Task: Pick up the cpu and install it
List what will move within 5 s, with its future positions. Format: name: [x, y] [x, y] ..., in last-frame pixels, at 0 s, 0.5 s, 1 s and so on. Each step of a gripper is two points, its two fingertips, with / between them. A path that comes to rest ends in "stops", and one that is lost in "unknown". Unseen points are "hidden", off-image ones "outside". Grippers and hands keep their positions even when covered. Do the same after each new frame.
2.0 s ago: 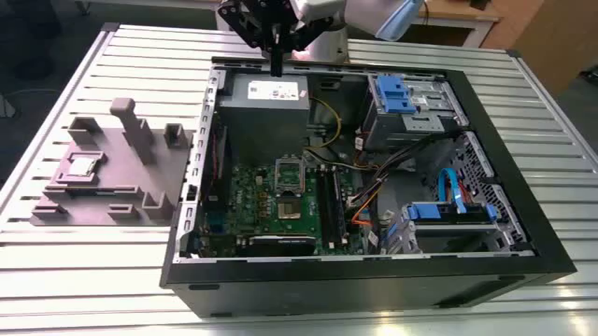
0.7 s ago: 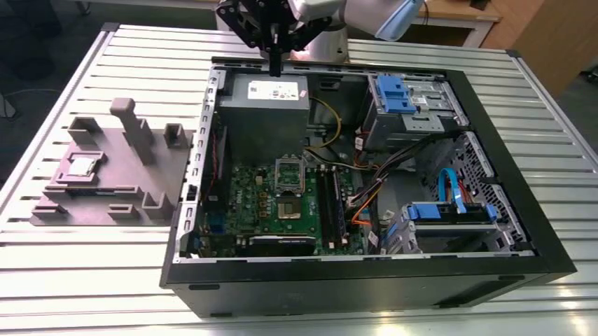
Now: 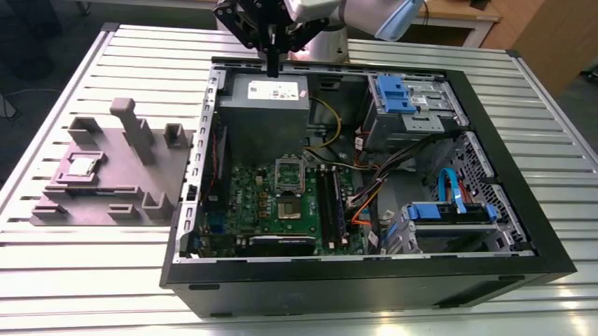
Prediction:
gripper: [275, 76]/[275, 76] [274, 76]/[274, 76] [269, 77]/[269, 77] [268, 77]/[268, 77] [267, 77]/[267, 77] [266, 77]/[266, 77] [264, 77]/[264, 77] [263, 77]/[262, 77] [262, 77]/[261, 77] [260, 77]/[260, 77] [256, 77]/[256, 77]

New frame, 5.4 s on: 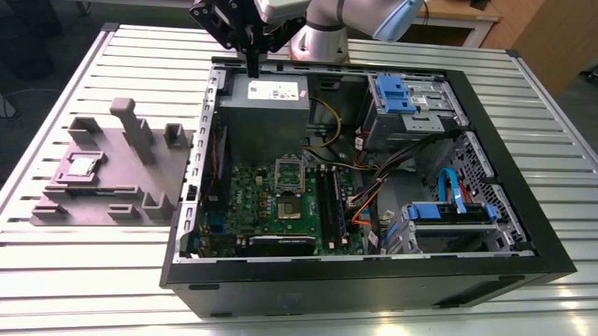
gripper: [256, 77]/[255, 77] [255, 77]/[254, 77] [252, 77]/[251, 77] [250, 77]/[250, 77] [249, 77]/[249, 77] [248, 77]/[248, 77] [247, 77]/[247, 77] stops

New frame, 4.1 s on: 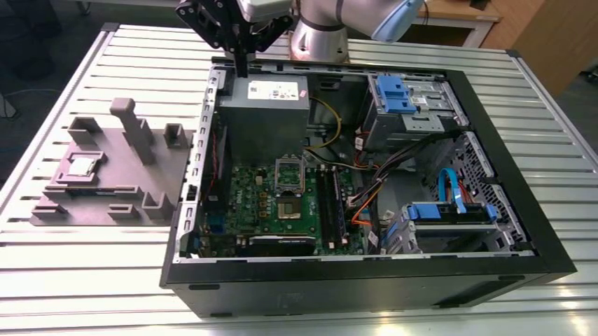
gripper: [245, 77]/[245, 77] [244, 77]/[243, 77] [243, 77]/[242, 77] [241, 77]/[241, 77] [240, 76]/[240, 76] [239, 76]/[239, 76] [238, 76]/[237, 76] [236, 76]/[236, 76] [235, 76]/[235, 76] stops

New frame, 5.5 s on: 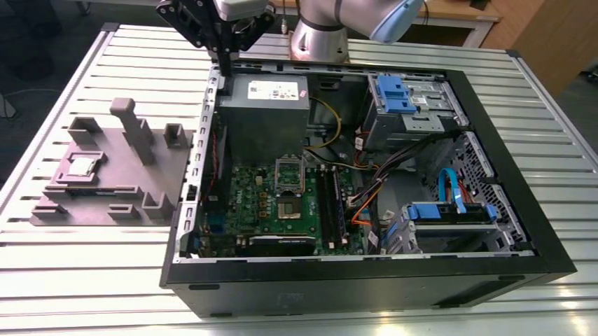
gripper: [229, 76]/[229, 76] [228, 76]/[228, 76] [226, 76]/[226, 76] [225, 76]/[225, 76] [223, 76]/[223, 76] [222, 76]/[222, 76] [220, 76]/[220, 76] [218, 76]/[218, 76] stops

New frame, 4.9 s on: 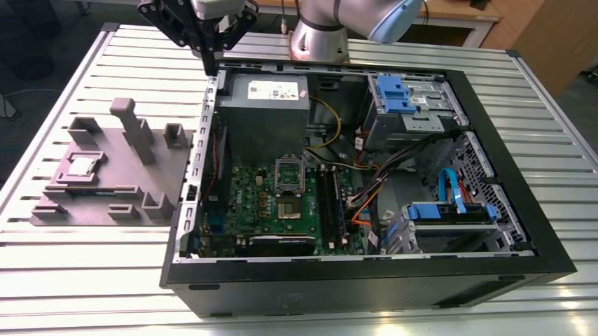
gripper: [214, 76]/[214, 76] [213, 76]/[213, 76] [210, 76]/[210, 76] [209, 76]/[209, 76] [207, 76]/[207, 76] [207, 76]/[207, 76] [202, 77]/[202, 77] stops

